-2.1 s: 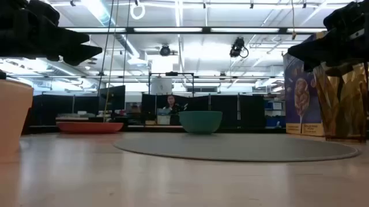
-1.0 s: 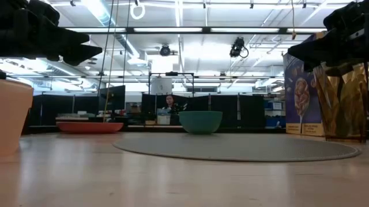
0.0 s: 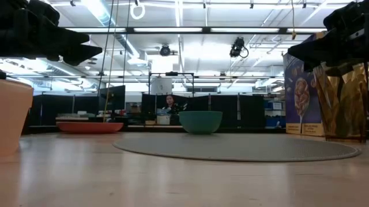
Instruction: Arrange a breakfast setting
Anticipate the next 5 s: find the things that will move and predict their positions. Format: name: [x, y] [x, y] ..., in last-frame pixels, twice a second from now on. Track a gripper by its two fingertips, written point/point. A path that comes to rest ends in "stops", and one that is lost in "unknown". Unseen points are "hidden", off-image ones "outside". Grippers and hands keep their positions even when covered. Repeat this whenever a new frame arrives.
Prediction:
green bowl: [201, 122] [201, 122] [201, 122] [201, 122] [201, 122] [201, 122] [201, 122] [201, 122] [201, 122] [201, 121] [210, 104]
robot's right gripper: [291, 51]/[289, 52] [291, 51]/[289, 52] [291, 51]/[289, 52] [290, 42]/[288, 44] [293, 3]/[291, 6] outside outside [193, 53]/[197, 55] [197, 105]/[197, 104] [200, 120]/[200, 119] [208, 97]/[208, 97]

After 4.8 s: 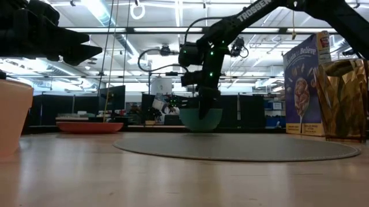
green bowl: [201, 119] [225, 81] [242, 119] [231, 120] [222, 115] [220, 120] stops
round gray placemat: [236, 147] [236, 147] [236, 147] [218, 145] [215, 145] [211, 145] stops
robot's left gripper: [102, 50]/[89, 39] [102, 50]/[89, 39] [102, 50]/[89, 40] [102, 50]/[89, 39] [102, 48]/[90, 41] [101, 34]/[87, 3] [101, 24]/outside [113, 9]/outside [108, 69]/[125, 62] [97, 112]/[111, 115] [93, 129]/[100, 132]
robot's right gripper: [202, 116]/[202, 116] [234, 76]/[234, 76] [257, 116]/[257, 116] [242, 118]/[242, 118] [233, 105]/[232, 105] [237, 117]/[236, 117] [237, 81]/[229, 83] outside outside stops

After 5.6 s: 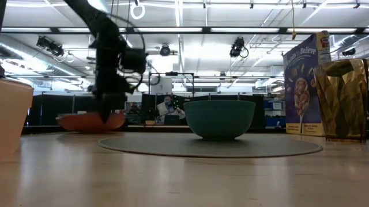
green bowl: [219, 120] [219, 120] [219, 120] [219, 120] [220, 120] [223, 120] [223, 120] [223, 120] [220, 120] [214, 120] [210, 120]
red plate: [91, 122] [110, 83] [130, 43] [155, 67] [167, 83] [166, 97] [161, 108] [153, 126] [150, 133] stops
robot's left gripper: [105, 119]/[106, 119] [126, 58]/[126, 57] outside [101, 66]/[99, 66] [118, 76]/[117, 76] [123, 84]/[120, 84] [118, 94]/[114, 94] [118, 87]/[99, 86] [88, 13]/[73, 1] outside outside
robot's right gripper: outside outside outside outside outside outside outside [285, 76]/[283, 78] [267, 109]/[265, 109] [251, 110]/[250, 110] [279, 47]/[280, 50]

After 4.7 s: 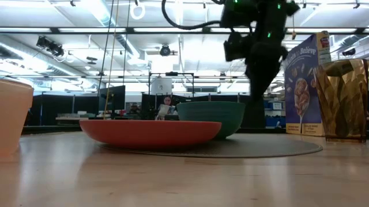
amber faceted cup: [342, 99] [342, 99] [342, 99] [342, 99] [342, 99] [341, 101] [341, 104] [341, 105] [353, 101] [366, 97] [366, 97]
metal spoon: [340, 92] [340, 92] [340, 92] [339, 92] [337, 93] [338, 91] [338, 88] [339, 80] [350, 71] [357, 70] [349, 69]
robot's right gripper: [257, 101]/[256, 102] [304, 26]/[307, 33] [340, 42]/[349, 51] [332, 61]/[338, 68] [322, 60]/[324, 63] [321, 57]/[322, 59] [320, 55]/[320, 55] [318, 40]/[318, 40] [338, 36]/[338, 36] [339, 37]/[339, 37] [333, 36]/[333, 36]

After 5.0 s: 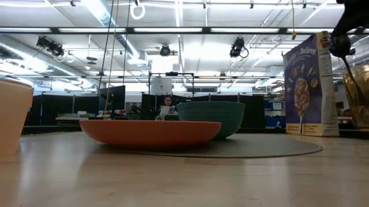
amber faceted cup: [366, 97] [364, 97] [361, 97] [350, 100] [341, 103] [341, 104] [343, 103] [344, 104] [345, 103] [340, 102] [340, 102]
metal spoon: [349, 69] [348, 67] [340, 62] [338, 69] [338, 83] [339, 87] [345, 89] [343, 91] [338, 92] [332, 85] [325, 60]
robot's right gripper: [333, 36]/[333, 36] [331, 33]/[331, 33] [330, 27]/[330, 27] [331, 39]/[331, 39] [327, 48]/[327, 49] [323, 51]/[324, 52] [337, 54]/[337, 54] [331, 58]/[331, 59] [327, 61]/[327, 61] [321, 52]/[321, 52] [311, 28]/[311, 28]

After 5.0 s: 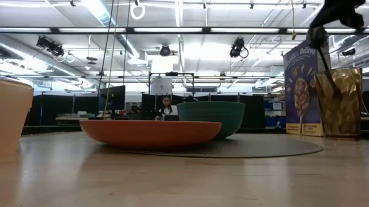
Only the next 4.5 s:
metal spoon: [325, 60] [311, 26] [308, 17] [301, 95] [292, 123] [285, 134] [283, 137] stops
robot's right gripper: [311, 28]/[311, 28] outside outside [255, 83]/[255, 83] [256, 107]/[256, 107] [261, 119]/[264, 119] [264, 99]/[273, 99] [258, 26]/[262, 28] [295, 21]/[309, 22] [311, 43]/[331, 44]

